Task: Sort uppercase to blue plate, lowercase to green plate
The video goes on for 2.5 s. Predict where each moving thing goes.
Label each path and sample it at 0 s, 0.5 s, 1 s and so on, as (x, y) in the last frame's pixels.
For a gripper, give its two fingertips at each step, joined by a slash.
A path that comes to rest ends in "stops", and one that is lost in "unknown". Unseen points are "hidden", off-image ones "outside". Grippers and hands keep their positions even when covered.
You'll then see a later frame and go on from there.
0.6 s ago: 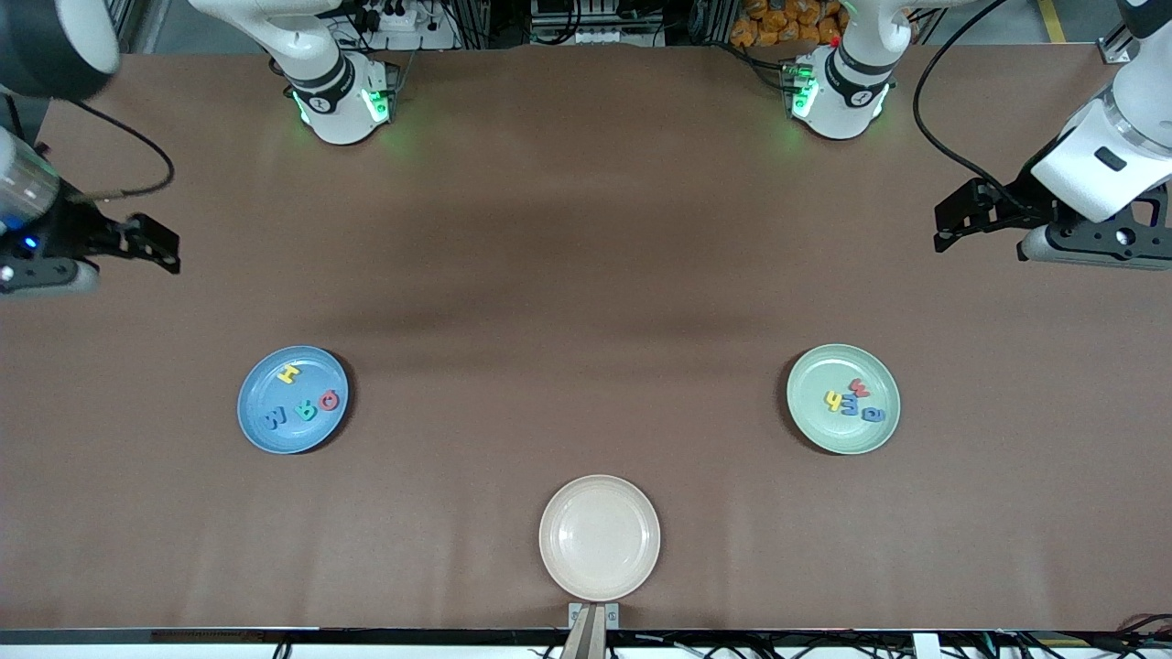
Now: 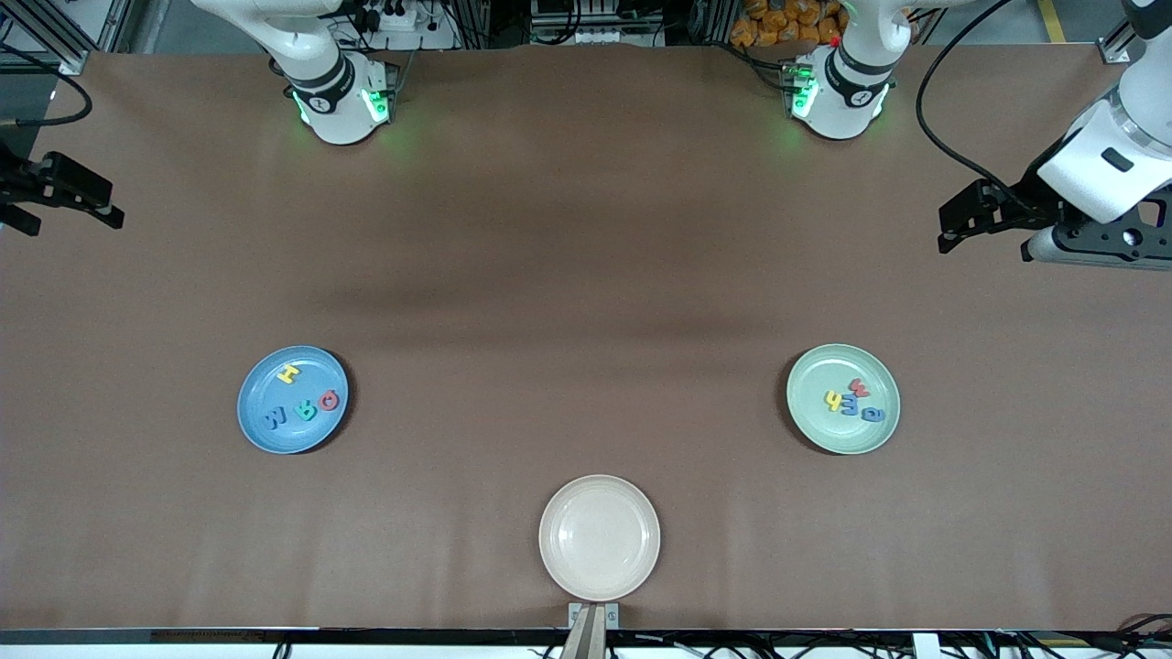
robot's right gripper: (43, 229)/(120, 223) (12, 226)/(95, 219) stops

